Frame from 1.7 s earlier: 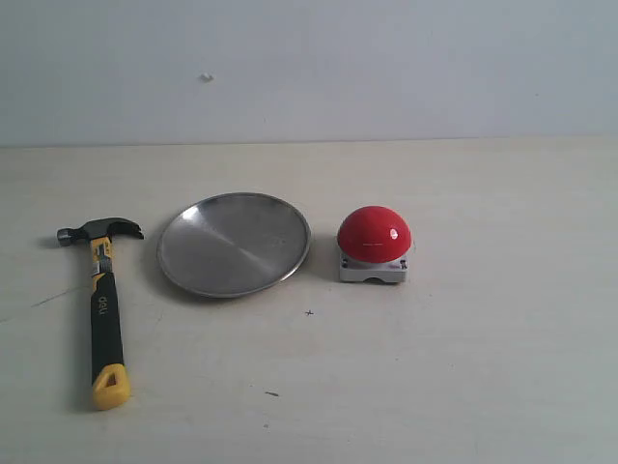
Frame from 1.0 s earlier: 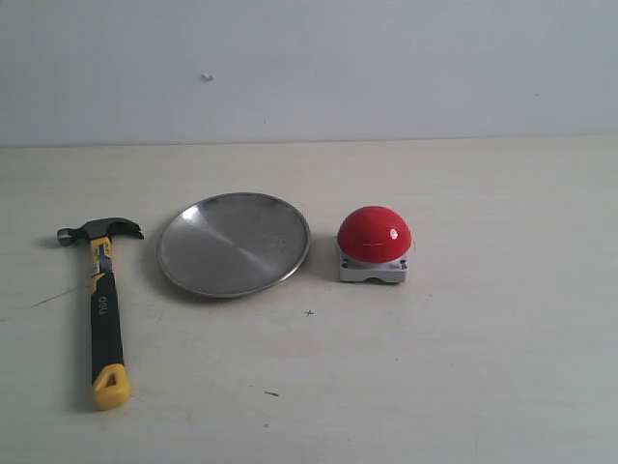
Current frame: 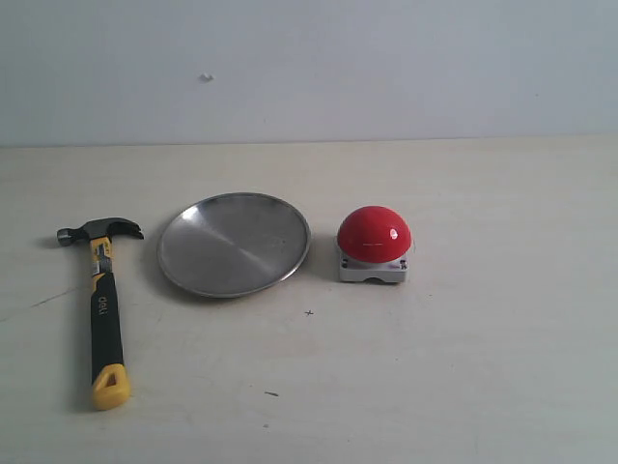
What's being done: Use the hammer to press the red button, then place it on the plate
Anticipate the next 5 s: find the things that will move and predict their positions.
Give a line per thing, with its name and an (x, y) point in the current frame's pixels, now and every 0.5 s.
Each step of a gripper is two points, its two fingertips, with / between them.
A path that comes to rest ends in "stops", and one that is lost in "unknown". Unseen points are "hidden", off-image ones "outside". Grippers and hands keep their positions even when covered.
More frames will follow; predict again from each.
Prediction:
robot's left gripper: outside outside outside (36, 193)/(37, 192) (57, 249)/(102, 233) (78, 262)/(121, 247) (75, 248)/(118, 234) (77, 261)/(119, 248) (80, 260)/(121, 247) (80, 262)/(121, 251) (81, 262)/(111, 254)

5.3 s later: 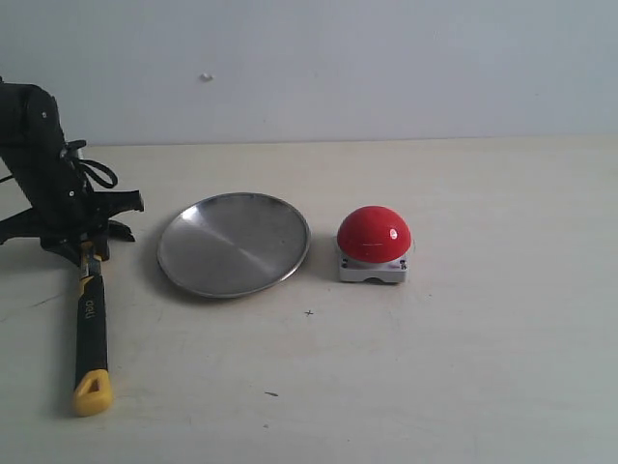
black and yellow claw hammer: (92, 313) (81, 322) (78, 334) (57, 327) (74, 333) (125, 293) (166, 276) (193, 268) (201, 270) (228, 262) (248, 260)
robot's left gripper: (83, 262)/(109, 255) (80, 262)/(106, 257) (77, 258)/(105, 251) (61, 248)/(88, 243) (85, 258)/(110, 251) (116, 214)/(132, 203) (143, 219)/(154, 204) (154, 207)/(162, 191) (156, 214)/(163, 198) (178, 196)/(186, 180) (199, 196)/(207, 181)

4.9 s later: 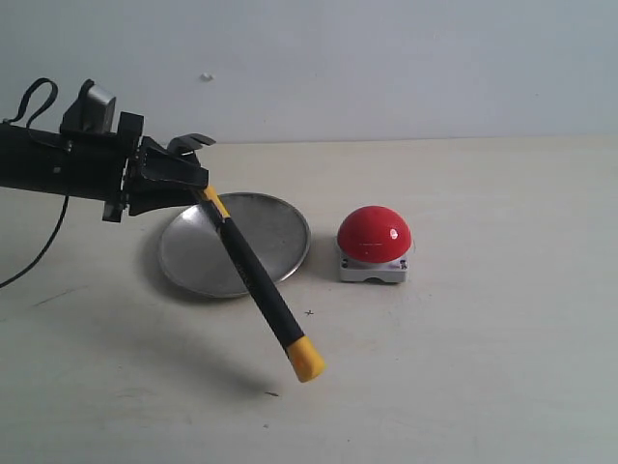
robot's right gripper: outside outside (562, 106)/(572, 104) (334, 228)/(368, 234) (257, 279)/(288, 279) (266, 300)/(302, 284) (248, 309)/(292, 285) (252, 320)/(295, 297) (243, 315)/(286, 295) (250, 327)/(290, 306) (257, 323)/(273, 313)

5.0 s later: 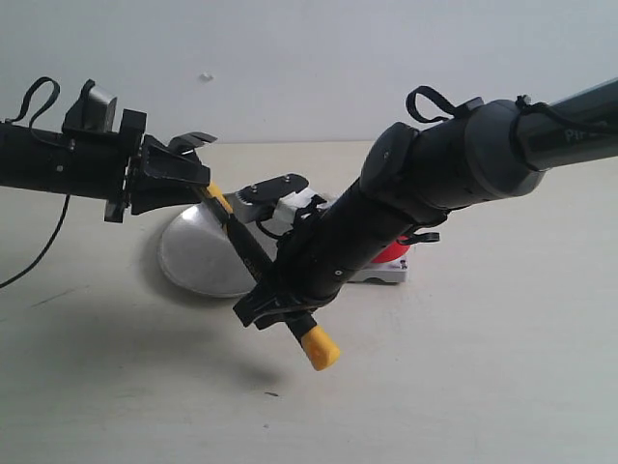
black and yellow claw hammer: (255, 254) (258, 258) (251, 257) (369, 198) (452, 177) (480, 215) (498, 263) (462, 233) (467, 226) (473, 203) (474, 142)
robot's left gripper: (201, 194)/(208, 178) (195, 198)/(206, 172) (180, 194)/(193, 162) (66, 109)/(67, 108) (69, 233)/(69, 233) outside outside outside stops
robot's right gripper: (257, 323)/(273, 313) (257, 325)/(273, 315) (257, 303)/(274, 294) (314, 220)/(335, 214) (492, 224)/(519, 215) (490, 257)/(516, 248) (494, 313)/(519, 302) (460, 283)/(483, 273) (454, 278)/(476, 272) (460, 247)/(482, 239) (462, 194)/(485, 186)

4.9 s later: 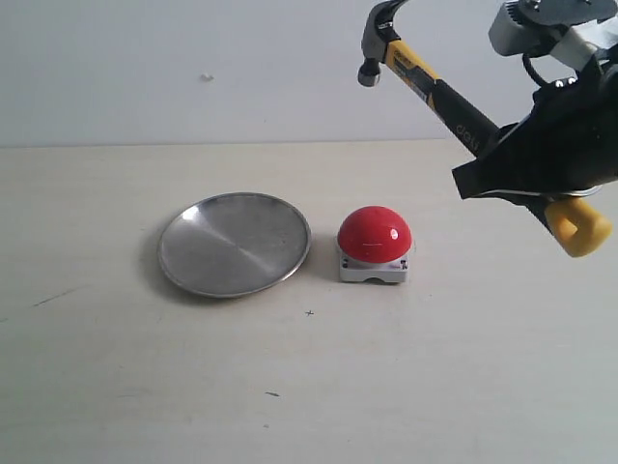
black and yellow claw hammer: (477, 130) (460, 188) (394, 153) (355, 139) (322, 168) (265, 190) (242, 212) (239, 230) (235, 238) (229, 240) (230, 241)
robot's right gripper: (462, 188)/(485, 180) (456, 302)/(477, 294) (379, 173)/(399, 175) (294, 225)/(313, 226) (269, 126)/(291, 135) (228, 216)/(246, 228) (201, 225)/(215, 237) (207, 252)/(222, 263) (201, 242)/(217, 253) (199, 259)/(213, 270) (198, 261)/(214, 273)

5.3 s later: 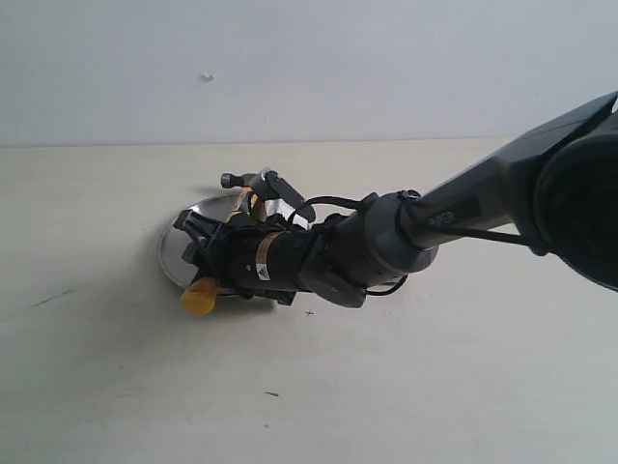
robot's right gripper: (189, 253)/(216, 272) (205, 251)/(243, 275) (221, 243)/(264, 262) (284, 139)/(287, 139) (459, 210)/(459, 210) (460, 212)/(461, 212) (460, 212)/(460, 212) (460, 212)/(460, 212) outside outside (524, 100)/(524, 100)

